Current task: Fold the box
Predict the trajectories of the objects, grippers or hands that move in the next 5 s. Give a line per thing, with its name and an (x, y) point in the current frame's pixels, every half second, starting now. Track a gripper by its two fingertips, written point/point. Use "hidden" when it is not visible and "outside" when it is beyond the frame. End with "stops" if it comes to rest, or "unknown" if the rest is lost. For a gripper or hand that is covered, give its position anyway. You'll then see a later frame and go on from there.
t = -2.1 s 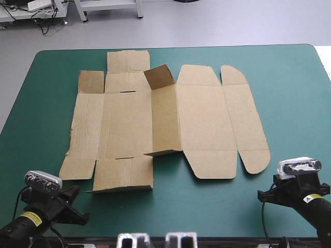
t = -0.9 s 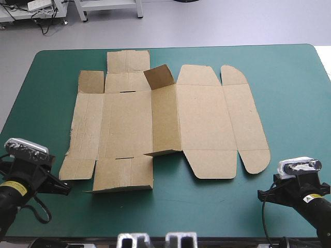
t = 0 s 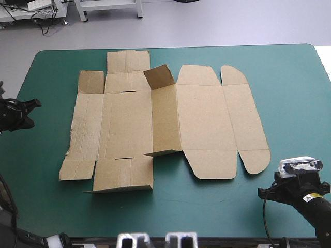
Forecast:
brown cardboard box: (163, 123) (163, 123) (163, 123) (163, 123) (163, 123) (163, 123) (163, 123) (174, 130) (191, 143) (197, 148) (190, 148)
left gripper: (40, 103)/(34, 124) (37, 107)/(32, 126) (51, 121)/(36, 130) (65, 137)/(53, 145) (70, 143)/(63, 150) (83, 141)/(79, 146) (92, 140)/(90, 143) (106, 125)/(105, 127) (129, 98)/(130, 101) (149, 81)/(150, 84) (159, 82)/(159, 85)

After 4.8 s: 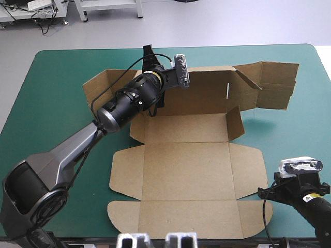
brown cardboard box: (191, 146) (189, 152) (190, 152) (191, 151) (191, 150) (189, 151) (186, 153) stops
left gripper: (157, 80)/(158, 83) (161, 86)/(161, 89) (162, 87)/(162, 90) (164, 86)/(164, 89) stops
right gripper: (275, 176)/(277, 174) (274, 173)/(277, 171) (289, 92)/(290, 89) (274, 76)/(275, 73) (259, 60)/(260, 57) (254, 73)/(254, 70) (252, 97)/(252, 94) (245, 107)/(245, 104) (241, 113)/(241, 110) (240, 119)/(240, 116) (231, 121)/(231, 118)

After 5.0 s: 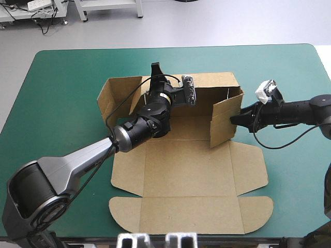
brown cardboard box: (184, 153) (186, 150) (188, 148) (194, 150) (200, 152) (198, 152) (188, 150) (183, 153) (183, 157) (183, 160) (183, 161)
left gripper: (165, 85)/(165, 88) (165, 84)/(165, 87) (165, 84)/(165, 87) (169, 85)/(172, 98) (173, 87)/(179, 110) (156, 76)/(164, 97) (86, 73)/(99, 83) (57, 75)/(68, 82) (58, 80)/(62, 88) (59, 84)/(59, 94) (63, 91)/(62, 102)
right gripper: (230, 121)/(230, 118) (227, 105)/(228, 102) (229, 99)/(231, 96) (231, 98)/(234, 95) (233, 97)/(237, 95) (229, 97)/(233, 95) (220, 89)/(225, 87) (217, 91)/(221, 90) (217, 99)/(221, 99) (218, 96)/(228, 98) (223, 84)/(238, 86)

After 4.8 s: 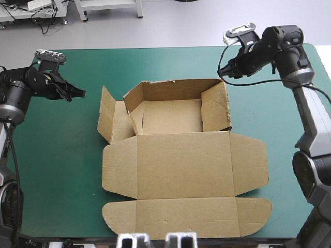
brown cardboard box: (183, 161) (183, 161) (188, 164) (181, 135) (176, 111) (179, 102) (184, 97) (189, 91) (193, 91) (195, 90) (196, 91)
left gripper: (62, 87)/(61, 98) (65, 98)/(65, 108) (52, 85)/(51, 95) (34, 74)/(35, 79) (55, 61)/(55, 65) (78, 58)/(78, 62) (99, 59)/(99, 62) (120, 59)/(120, 63) (130, 63)/(130, 66) (132, 65)/(132, 69) (133, 69)/(133, 72)
right gripper: (222, 73)/(239, 76) (225, 101)/(237, 100) (218, 112)/(223, 111) (229, 77)/(234, 75) (242, 51)/(249, 50) (240, 44)/(246, 43) (235, 41)/(240, 40) (229, 38)/(234, 37) stops

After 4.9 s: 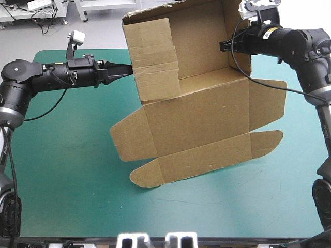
brown cardboard box: (197, 90) (193, 94) (188, 97) (180, 103) (175, 118) (173, 143) (162, 160) stops
left gripper: (133, 68)/(133, 71) (133, 71)/(133, 75) (133, 73)/(133, 77) (129, 68)/(127, 72) (123, 78)/(119, 81) (122, 97)/(116, 99) (122, 108)/(117, 109) (122, 110)/(118, 111) (123, 111)/(119, 112) (125, 112)/(119, 113) (135, 111)/(116, 110)
right gripper: (230, 39)/(235, 38) (227, 42)/(232, 41) (224, 46)/(230, 45) (220, 53)/(225, 52) (213, 66)/(218, 65) (212, 86)/(217, 87) (203, 110)/(207, 110) (200, 114)/(205, 114) (199, 115)/(203, 115) (198, 116)/(203, 115) (201, 113)/(212, 111)

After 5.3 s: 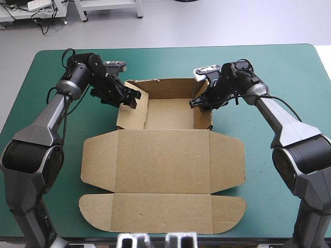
brown cardboard box: (163, 161) (163, 161) (165, 163) (168, 164) (177, 163) (230, 145) (272, 135) stops
left gripper: (135, 107)/(115, 106) (132, 85)/(110, 86) (108, 107)/(94, 109) (83, 129)/(79, 133) (62, 144)/(64, 148) (59, 143)/(61, 147) (58, 143)/(61, 146) (57, 142)/(59, 146) (53, 142)/(54, 145) (52, 142)/(54, 145) (50, 141)/(52, 144)
right gripper: (201, 111)/(213, 109) (201, 99)/(213, 98) (201, 104)/(210, 103) (201, 109)/(207, 108) (207, 110)/(212, 108) (260, 94)/(264, 93) (316, 98)/(321, 98) (313, 106)/(319, 105) (316, 107)/(327, 107) (316, 89)/(329, 90) (325, 68)/(330, 68)

